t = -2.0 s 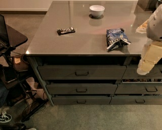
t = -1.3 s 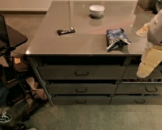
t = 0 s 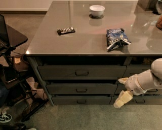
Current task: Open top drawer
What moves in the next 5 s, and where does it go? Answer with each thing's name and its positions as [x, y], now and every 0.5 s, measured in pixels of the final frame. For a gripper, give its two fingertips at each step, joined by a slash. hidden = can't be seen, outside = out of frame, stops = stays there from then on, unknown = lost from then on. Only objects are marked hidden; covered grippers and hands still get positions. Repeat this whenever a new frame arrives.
robot gripper: [119, 80]/[116, 106] [117, 73]/[111, 99] [117, 63]/[108, 87] [116, 62]/[106, 86] [114, 60]/[103, 83] [115, 58]/[101, 81] [110, 58]/[97, 83] [111, 56]/[97, 80] [107, 56]/[93, 79] [105, 57]/[91, 80] [104, 57]/[91, 80]

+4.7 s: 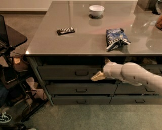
robot gripper: [106, 57]/[92, 79] [104, 57]/[91, 80] [102, 58]/[91, 79] [100, 60]/[91, 76] [97, 63]/[92, 71] [96, 63]/[92, 71] [96, 64]/[93, 71] [96, 68]/[95, 72] [95, 79]/[94, 81] [93, 86]/[92, 88] [95, 84]/[90, 92]

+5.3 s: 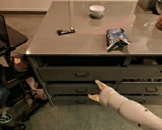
robot gripper: [96, 81]/[89, 95] [102, 74]/[89, 102] [105, 71]/[92, 101] [106, 65]/[94, 95] [98, 60]/[90, 89] [97, 58]/[89, 87] [96, 57]/[89, 84] [98, 57]/[91, 81] [101, 57]/[94, 77] [99, 59]/[94, 76] [97, 61]/[93, 75]

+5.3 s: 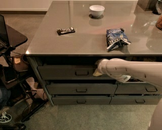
grey top drawer: [82, 72] [82, 72] [82, 72] [82, 72] [82, 73] [82, 73] [82, 74] [82, 75] [82, 75] [82, 76] [82, 77]
robot gripper: [96, 63]/[93, 75] [96, 63]/[93, 75] [96, 63]/[93, 75] [96, 64]/[93, 75] [95, 65]/[92, 77] [96, 66]/[93, 78] [96, 68]/[93, 79] [96, 69]/[93, 81] [96, 71]/[93, 83] [97, 72]/[93, 85] [97, 74]/[93, 86]

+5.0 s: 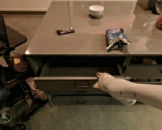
grey top drawer: [82, 77] [82, 79] [82, 79] [82, 81] [82, 82] [82, 82] [82, 83] [82, 84] [83, 87] [83, 87] [83, 88]
robot gripper: [97, 74]/[93, 86] [97, 77]/[94, 90] [96, 79]/[94, 92] [97, 81]/[94, 94] [97, 83]/[95, 96] [98, 85]/[95, 97] [98, 85]/[95, 98] [99, 88]/[96, 101] [99, 93]/[96, 106] [100, 95]/[97, 108] [100, 96]/[97, 110]

